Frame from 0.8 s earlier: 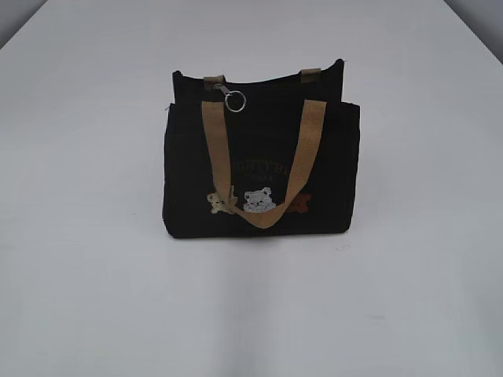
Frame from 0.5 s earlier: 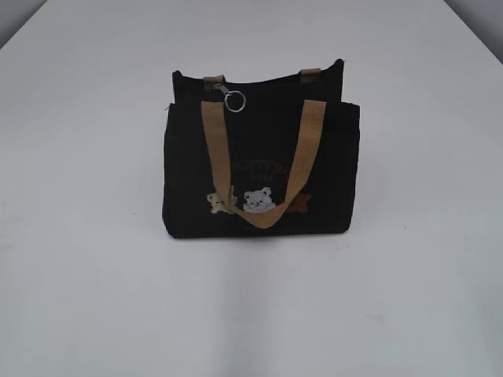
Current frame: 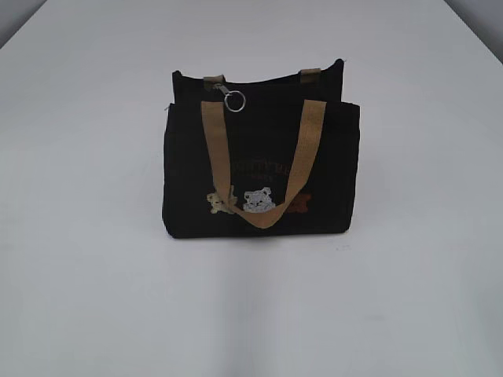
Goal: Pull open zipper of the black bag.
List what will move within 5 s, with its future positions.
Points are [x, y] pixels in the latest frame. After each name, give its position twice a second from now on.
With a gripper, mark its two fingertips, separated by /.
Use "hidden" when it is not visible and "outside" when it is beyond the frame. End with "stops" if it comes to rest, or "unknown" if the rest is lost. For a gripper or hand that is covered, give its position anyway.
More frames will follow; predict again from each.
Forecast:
black tote bag with tan straps: [261, 155] [261, 155] [261, 155] [262, 154] [263, 154] [264, 154] [264, 154] [266, 154] [274, 156] stops
silver zipper pull with ring: [232, 98] [232, 98] [232, 98] [233, 98] [235, 97] [237, 96] [237, 96] [244, 94] [316, 94] [347, 95] [341, 95]
robot's left gripper: outside outside [110, 131]/[126, 152] [163, 139]/[177, 165] [191, 151]/[192, 154] [192, 152]/[193, 154] [192, 152]/[193, 154] [191, 152]/[192, 154] [199, 151]/[200, 153] [158, 141]/[178, 152] [70, 176]/[85, 177]
robot's right gripper: outside outside outside outside [411, 132]/[430, 116] [248, 94]/[259, 79] [229, 91]/[238, 71] [234, 90]/[234, 89] [346, 91]/[347, 91] [361, 99]/[387, 99] outside

